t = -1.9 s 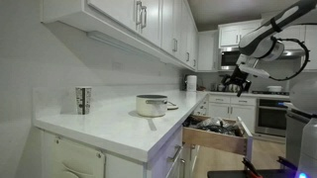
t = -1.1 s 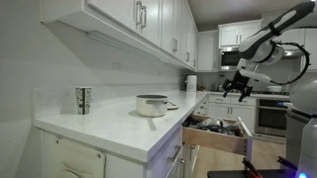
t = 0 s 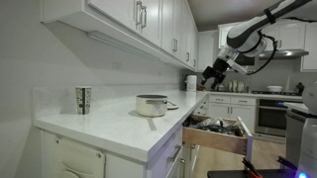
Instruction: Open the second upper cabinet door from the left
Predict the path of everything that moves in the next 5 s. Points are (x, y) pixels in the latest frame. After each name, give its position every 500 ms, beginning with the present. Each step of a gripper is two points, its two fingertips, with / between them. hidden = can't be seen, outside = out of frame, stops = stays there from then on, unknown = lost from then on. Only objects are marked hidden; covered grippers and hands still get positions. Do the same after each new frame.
gripper: (212, 89)/(203, 85) (198, 76)/(190, 72) (184, 67)/(178, 63) (177, 61)/(171, 57) (170, 52)/(165, 48) (167, 45)/(162, 40) (165, 39)/(161, 35) (161, 37)/(158, 31) (161, 37)/(157, 31) (156, 32)/(152, 26) (150, 26)/(146, 20)

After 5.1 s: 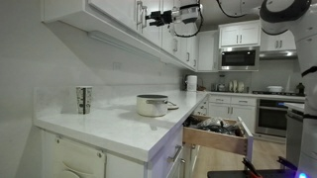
gripper: (150, 24)/(146, 18) (147, 19)/(143, 14) (147, 19)/(143, 15) (148, 19)/(143, 15) (148, 20)/(144, 16) (148, 20)/(143, 17) (147, 21)/(142, 18) (148, 21)/(142, 20) (145, 20)/(142, 20) (144, 20)/(142, 19) (146, 18)/(143, 17)

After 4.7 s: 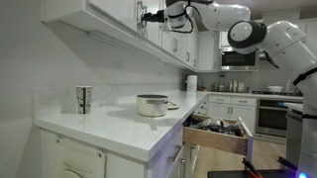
gripper: (145, 20)/(142, 19) (147, 15)/(144, 14) (150, 9)/(148, 7) (148, 16)/(146, 14) (148, 20)/(144, 14) (149, 19)/(143, 13) (149, 22)/(143, 16) (149, 23)/(143, 18) (146, 23)/(144, 21) stops

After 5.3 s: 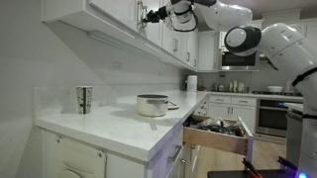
white cabinet door with metal handle: (151, 19) (152, 19) (154, 19) (156, 19) (159, 19) (161, 19) (163, 19) (167, 19) (169, 19) stops
gripper: (145, 21)/(144, 21) (147, 21)/(146, 20) (152, 21)/(151, 20) (156, 21)/(156, 20) (159, 21)/(159, 20) (162, 21)/(162, 20) (168, 21)/(167, 20) (177, 23)/(177, 22) (179, 23)/(179, 22) stops

